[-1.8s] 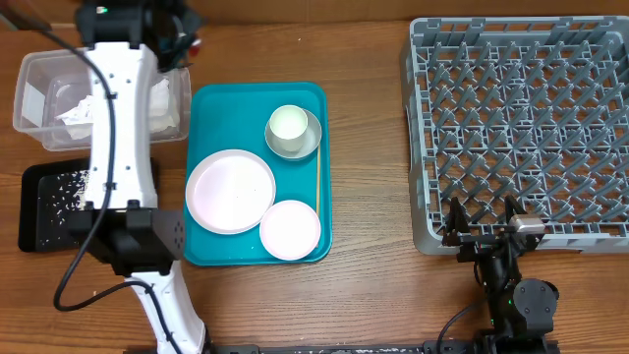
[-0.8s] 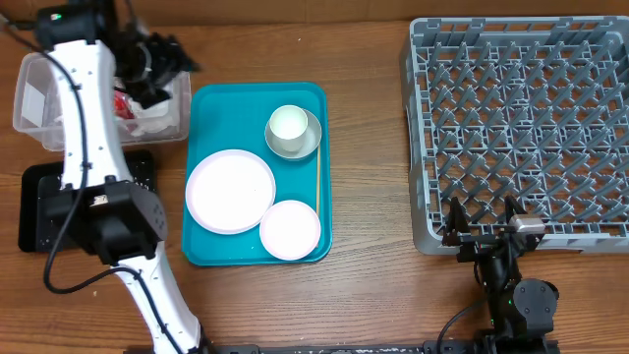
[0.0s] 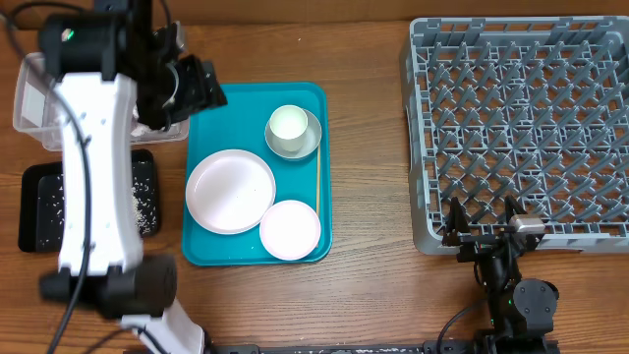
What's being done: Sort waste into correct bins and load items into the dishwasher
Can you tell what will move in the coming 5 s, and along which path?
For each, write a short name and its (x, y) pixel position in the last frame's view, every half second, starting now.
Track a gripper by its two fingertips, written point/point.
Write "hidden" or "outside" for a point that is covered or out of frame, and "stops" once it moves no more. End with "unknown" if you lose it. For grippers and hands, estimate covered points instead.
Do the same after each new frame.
robot's left gripper: (190, 116)/(226, 101) (189, 161)/(226, 146) (192, 162)/(228, 148) (218, 180)/(259, 173) (212, 198)/(253, 189) (204, 173)/(246, 158) (115, 197)/(147, 153) stops
robot's right gripper: (461, 197)/(509, 199) (461, 197)/(509, 199) (461, 197)/(509, 199) (461, 197)/(509, 199) (461, 197)/(509, 199) (461, 197)/(509, 199) (461, 197)/(509, 199) (459, 193)/(506, 191) (441, 235)/(437, 209) (445, 192)/(452, 181) (327, 188)/(367, 180)

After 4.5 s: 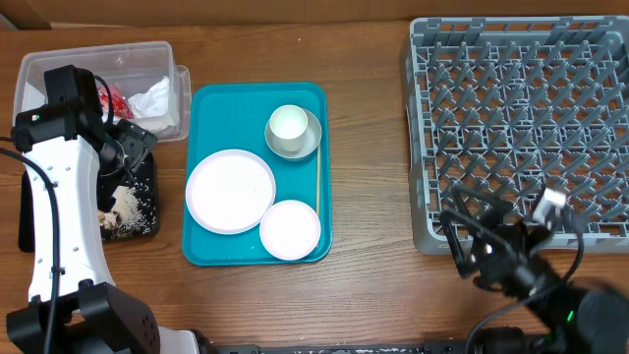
small pink bowl: (290, 230) (290, 230) (290, 230) (290, 230) (290, 230) (292, 230) (294, 229) (295, 229) (295, 229) (294, 230) (310, 203)
robot's right gripper: (448, 198)/(453, 187) (339, 180)/(376, 174) (246, 258)/(291, 235) (244, 268)/(288, 247) (258, 253)/(302, 235) (259, 262)/(291, 245) (270, 254)/(289, 245) (271, 244)/(276, 242) (264, 247)/(284, 239) (273, 248)/(279, 245) (271, 231)/(271, 231)

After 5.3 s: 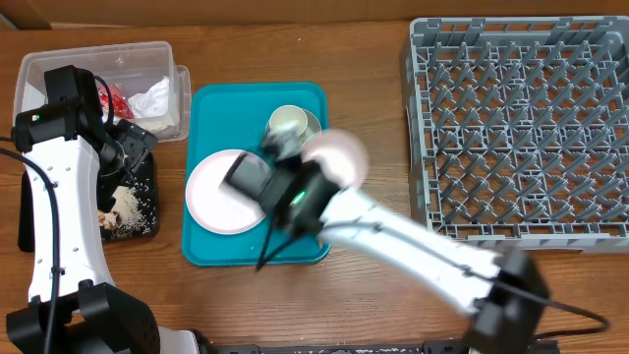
small pink bowl: (334, 161) (465, 97) (560, 45) (523, 47) (532, 61) (544, 69) (557, 89) (557, 96) (557, 96) (555, 100) (553, 105)
robot's right gripper: (315, 169)/(316, 169) (513, 45)/(513, 45) (550, 21)/(550, 21) (514, 27)/(514, 27) (542, 34)/(542, 35) (552, 45)/(552, 45) (609, 106)/(609, 113) outside (571, 53)/(571, 53) (567, 79)/(567, 79) (578, 99)/(578, 99)

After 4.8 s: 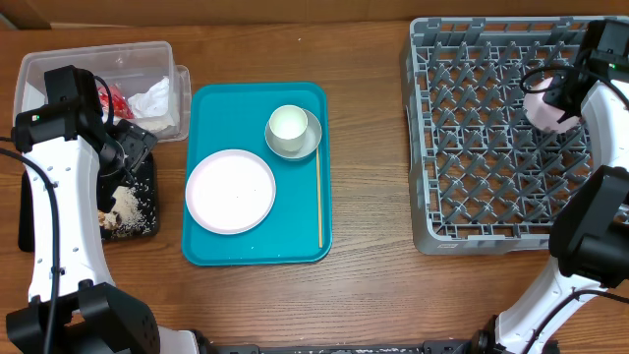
white cup: (289, 127) (289, 127) (289, 127) hidden hidden (289, 127) (289, 127) (290, 126) (293, 120) (295, 100) hidden
robot's right gripper: (577, 97)/(577, 97) (537, 48)/(566, 69) (344, 93)/(386, 104) (268, 127)/(316, 119) (258, 128)/(295, 119) (263, 144)/(284, 135) (269, 142)/(287, 133) (272, 145)/(289, 137) (283, 135)/(283, 135) (322, 84)/(322, 84) (510, 71)/(510, 71)

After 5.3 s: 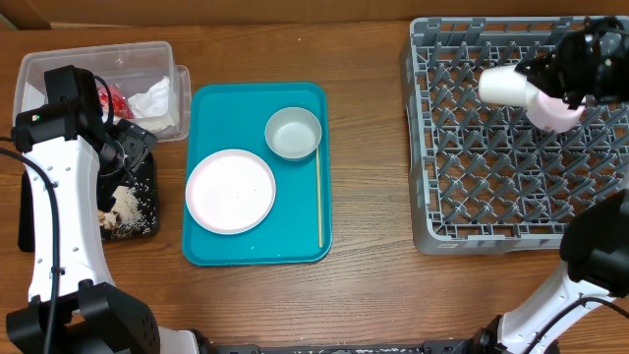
small pink bowl: (554, 104) (554, 104) (554, 104) (554, 104) (554, 104) (554, 104) (542, 101) (534, 99) stops
white cup: (508, 87) (487, 109) (481, 115) (481, 114) (482, 116) (485, 117) (508, 148) (516, 159) stops
robot's right gripper: (512, 70)/(512, 70) (498, 90)/(498, 90) (498, 95)/(498, 95) (494, 94)/(494, 94) (496, 100)/(496, 100) (501, 104)/(501, 104) (549, 140)/(553, 147) (566, 140)/(567, 140) (515, 139)/(517, 141) (509, 151)/(513, 154) (519, 151)/(519, 151)

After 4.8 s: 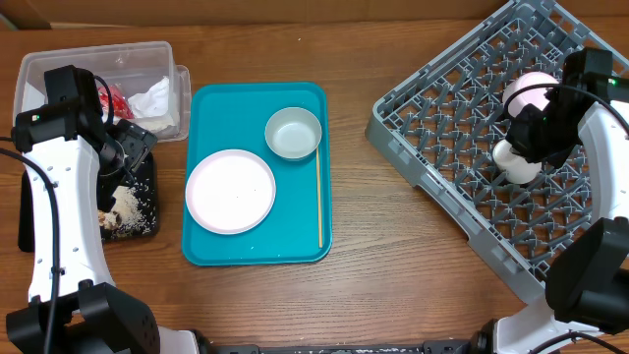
white cup: (517, 161) (519, 162) (522, 164) (523, 164) hidden (525, 163) (525, 163) (525, 163) (525, 163) (528, 164) (533, 166)
robot's right gripper: (517, 150)/(518, 151) (516, 153)/(516, 153) (541, 160)/(541, 160) (512, 122)/(531, 140) (396, 133)/(439, 142) (383, 150)/(419, 153) (390, 139)/(408, 140) (406, 133)/(406, 133) (414, 136)/(414, 136) (415, 161)/(415, 161) (417, 158)/(418, 158)

